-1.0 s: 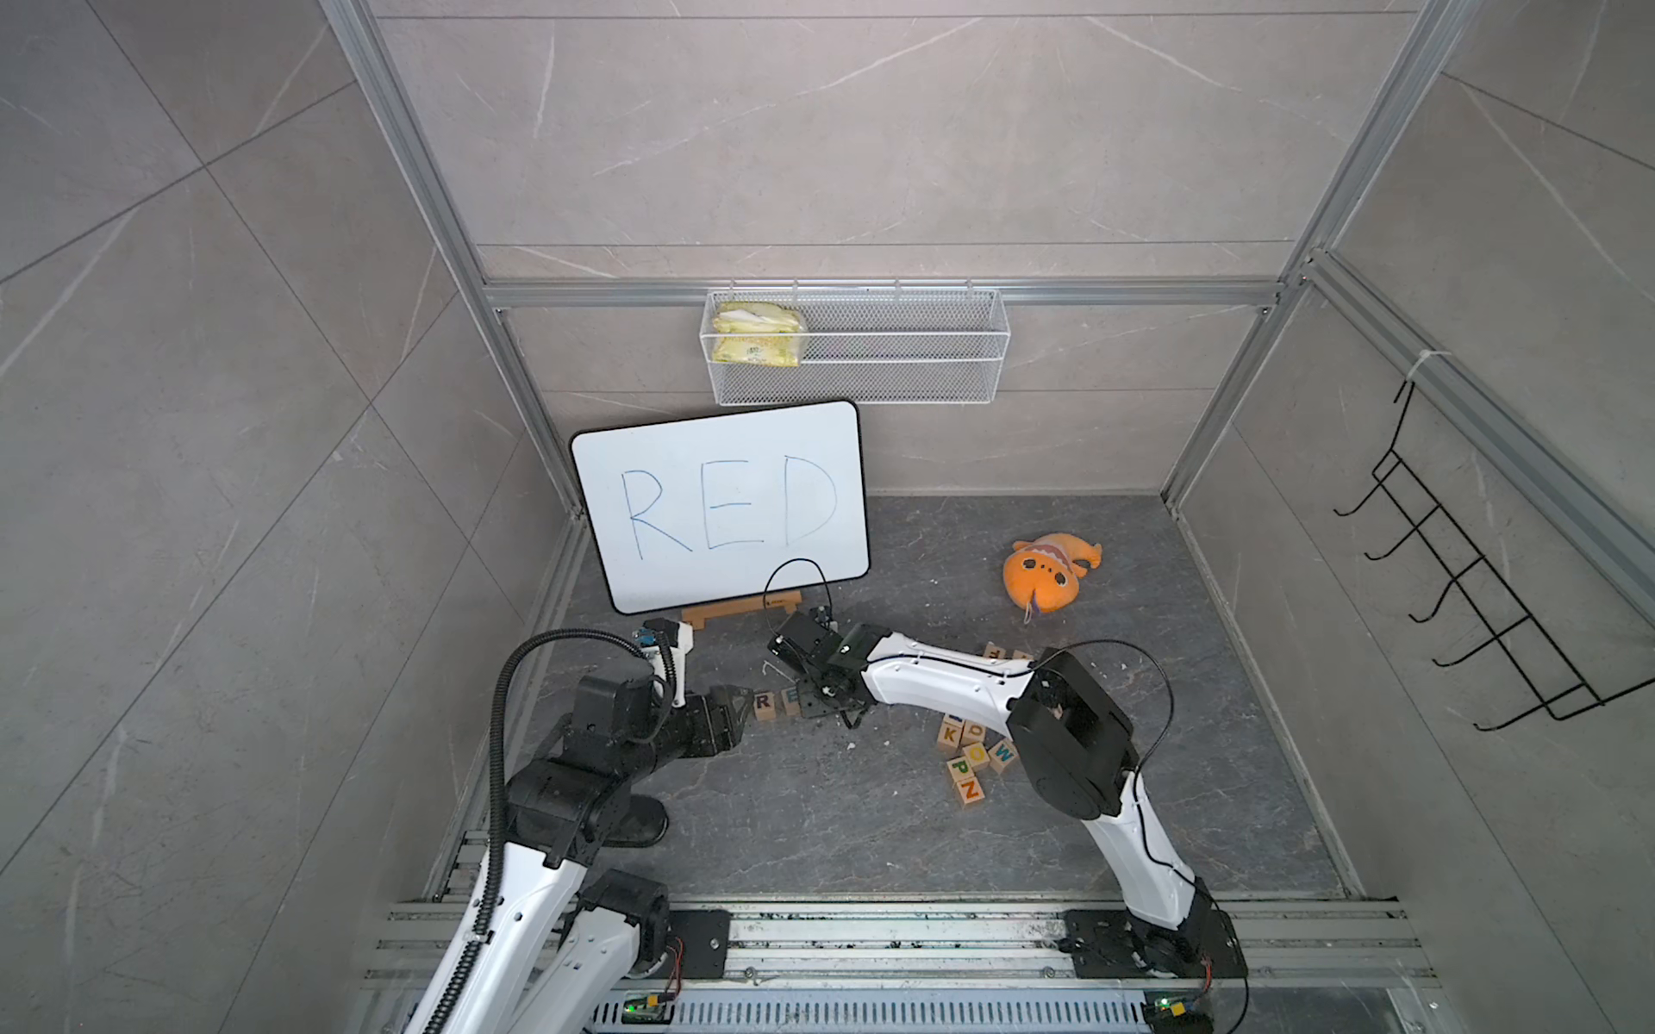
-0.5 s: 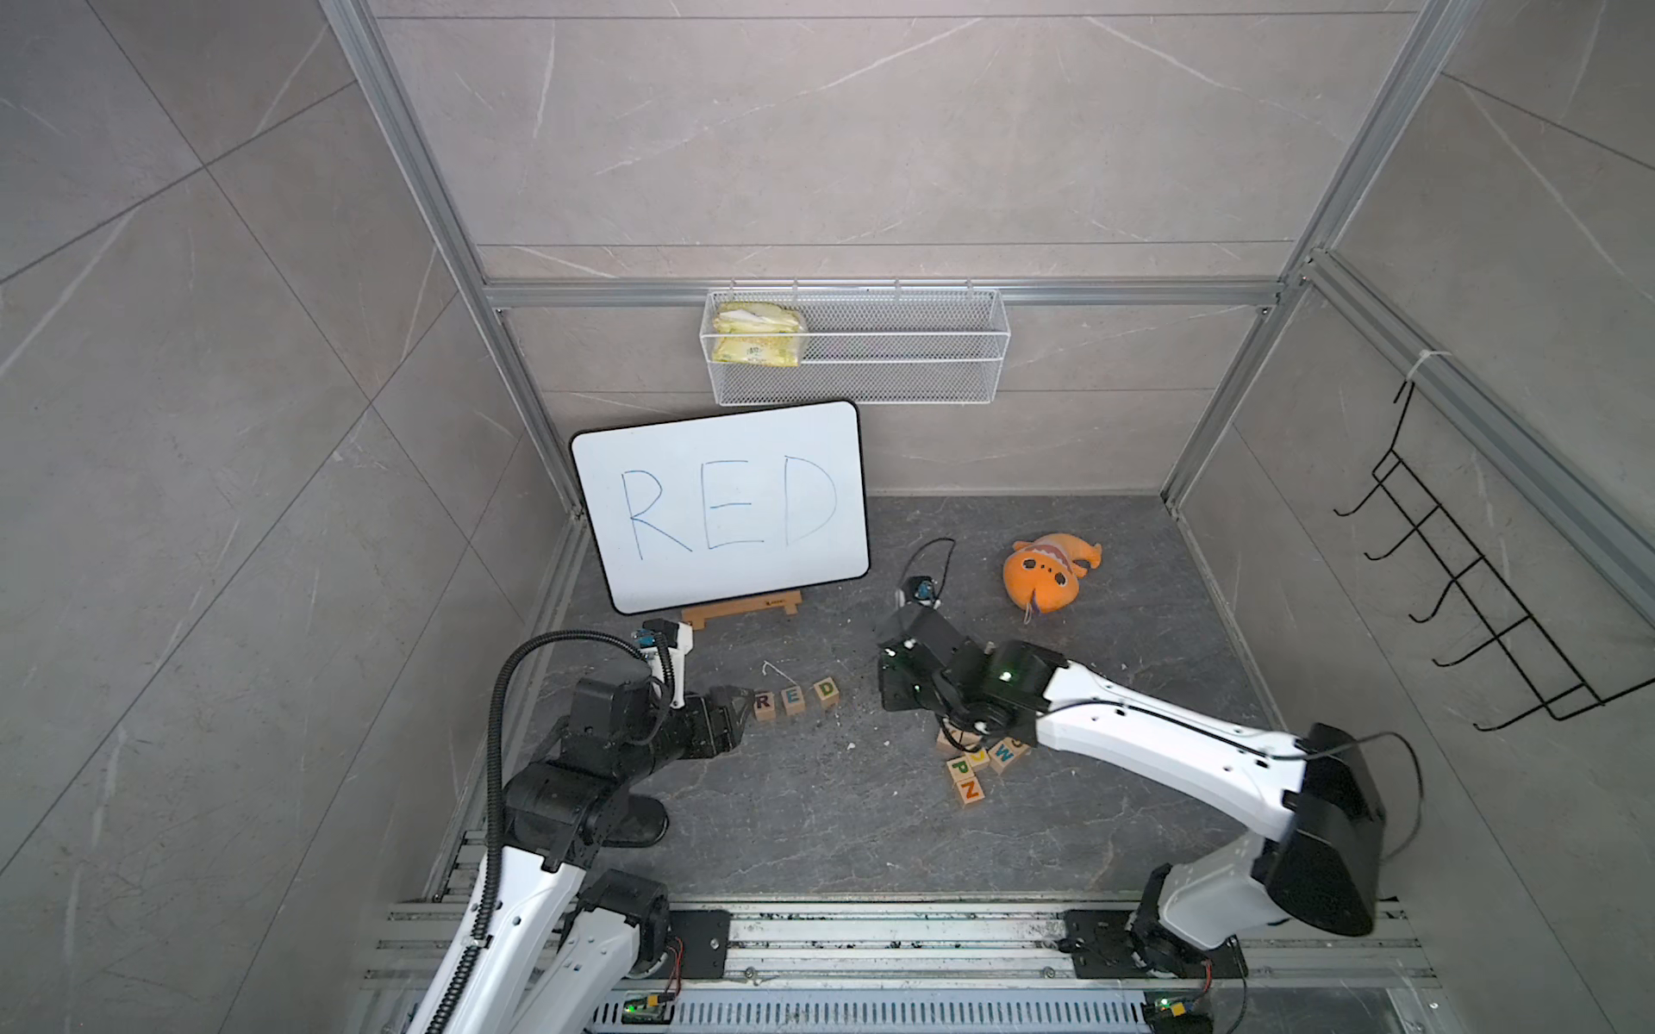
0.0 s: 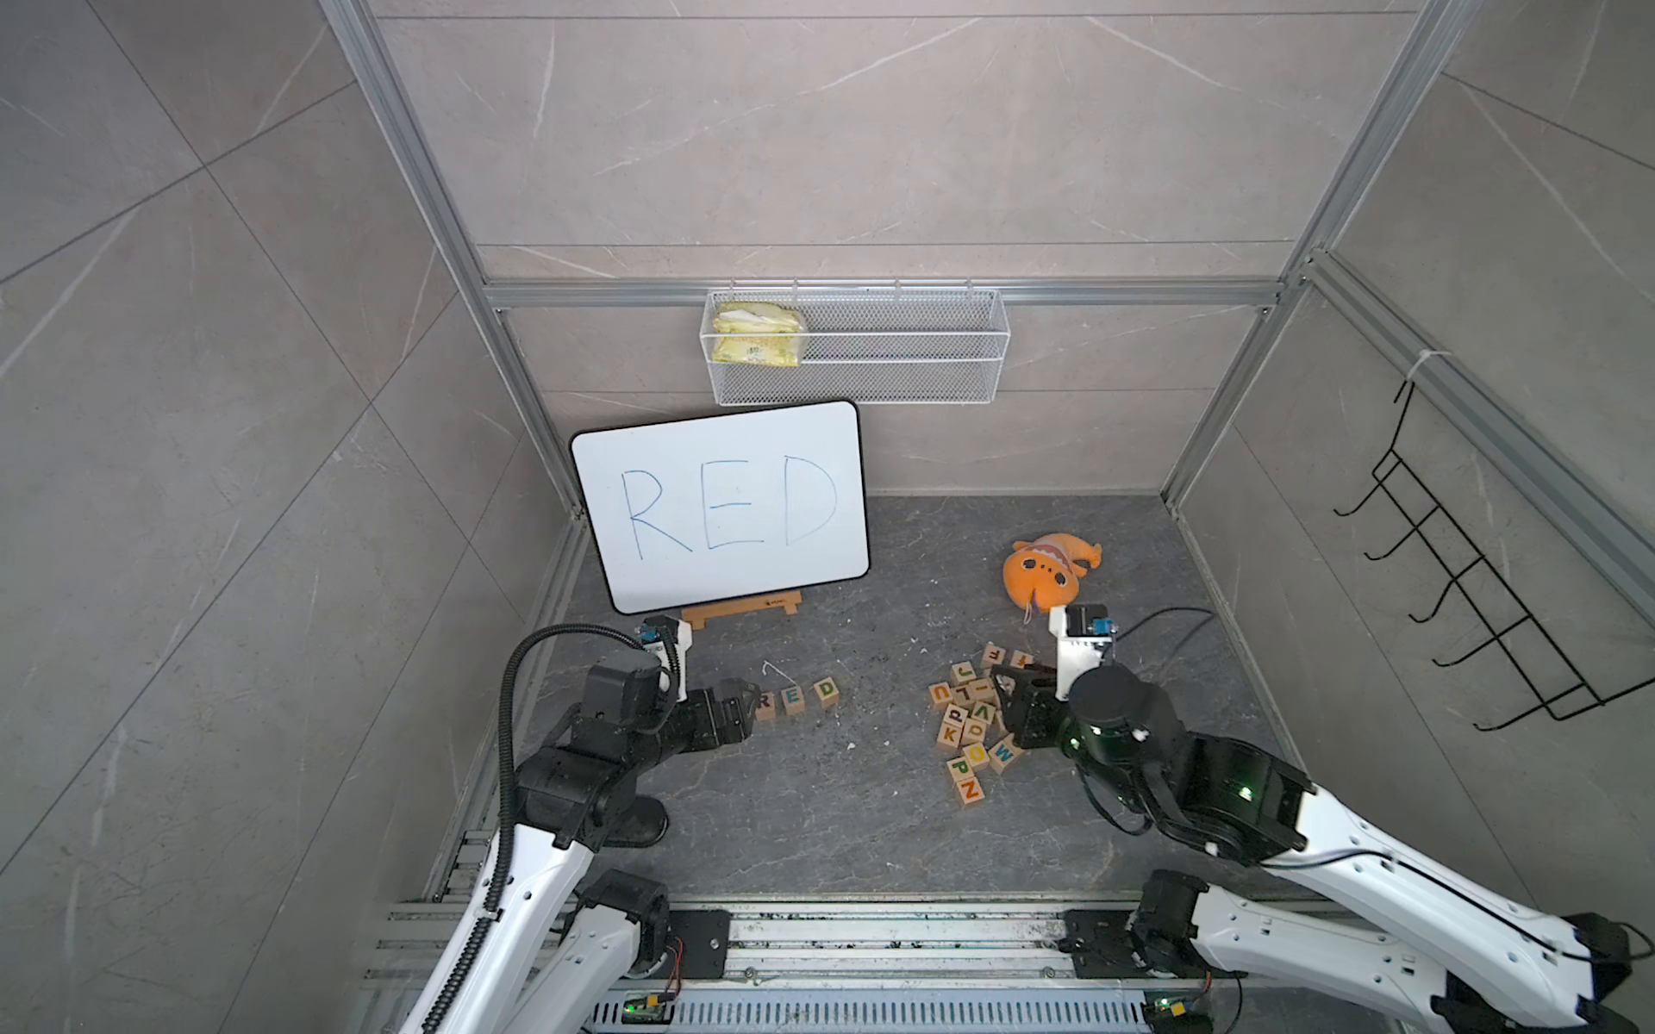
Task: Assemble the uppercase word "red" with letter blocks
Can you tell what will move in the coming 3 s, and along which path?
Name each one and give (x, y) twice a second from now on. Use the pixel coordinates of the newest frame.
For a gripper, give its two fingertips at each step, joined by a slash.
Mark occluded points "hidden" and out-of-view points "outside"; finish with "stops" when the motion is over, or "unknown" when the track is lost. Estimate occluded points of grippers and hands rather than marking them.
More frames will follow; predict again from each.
left gripper: (750, 698)/(750, 732) (696, 672)/(713, 710) (669, 662)/(693, 698) (659, 657)/(685, 693) (664, 643)/(692, 677) stops
right gripper: (1011, 732)/(998, 675) (1037, 729)/(1029, 670) (1029, 708)/(1030, 658) (1055, 701)/(1065, 657) (1054, 689)/(1063, 647) (1042, 681)/(1049, 642) (1037, 680)/(1045, 638)

